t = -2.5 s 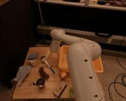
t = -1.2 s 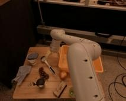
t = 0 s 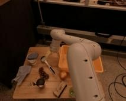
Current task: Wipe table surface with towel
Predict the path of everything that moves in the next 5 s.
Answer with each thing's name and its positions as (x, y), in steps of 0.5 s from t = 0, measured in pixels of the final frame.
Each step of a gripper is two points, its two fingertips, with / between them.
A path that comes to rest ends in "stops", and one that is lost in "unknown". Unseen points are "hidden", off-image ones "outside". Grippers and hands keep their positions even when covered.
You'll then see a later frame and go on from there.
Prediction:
robot's right gripper: (47, 59)/(57, 56) (41, 60)/(51, 56) (26, 66)/(36, 58) (10, 75)/(19, 62) (5, 75)/(15, 62) (11, 72)/(19, 60) (16, 73)/(21, 62) (15, 75)/(18, 64) (14, 75)/(17, 64) (15, 77)/(19, 66) (19, 81)/(23, 69)

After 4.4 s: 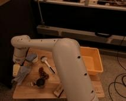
gray towel: (22, 74) (22, 74) (22, 74) (22, 74) (22, 74) (25, 74) (25, 72) (26, 74) (27, 77) (28, 77) (29, 77)
robot's right gripper: (14, 76)/(18, 65) (18, 81)/(22, 69) (19, 80)/(21, 69) (22, 77)/(22, 74) (22, 76)/(22, 75) (25, 74)/(25, 74) (25, 69)/(25, 68) (25, 71)/(25, 70) (27, 78)/(27, 77) (25, 79)/(25, 78) (24, 74)/(24, 73)

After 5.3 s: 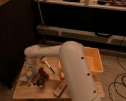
gray towel: (29, 77) (29, 80) (21, 82) (24, 79) (31, 74) (31, 79) (26, 80) (24, 78) (31, 76) (31, 80) (22, 82)
robot's right gripper: (28, 75)/(28, 75) (29, 79)/(29, 78) (20, 81)/(20, 81) (24, 76)/(24, 76) (32, 73)/(32, 72) (33, 77)/(33, 76) (25, 80)/(25, 79) (24, 75)/(24, 74) (33, 74)/(33, 73) (32, 78)/(32, 77) (19, 81)/(19, 81)

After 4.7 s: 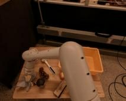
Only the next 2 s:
gray towel: (27, 83) (18, 82) (26, 74) (33, 71) (30, 79)
blue-gray sponge: hidden (31, 57) hidden (35, 56) hidden
robot's right gripper: (27, 80)/(27, 80) (18, 80)/(18, 80) (26, 73)/(26, 72) (34, 70)/(34, 70) (30, 76)/(30, 76)

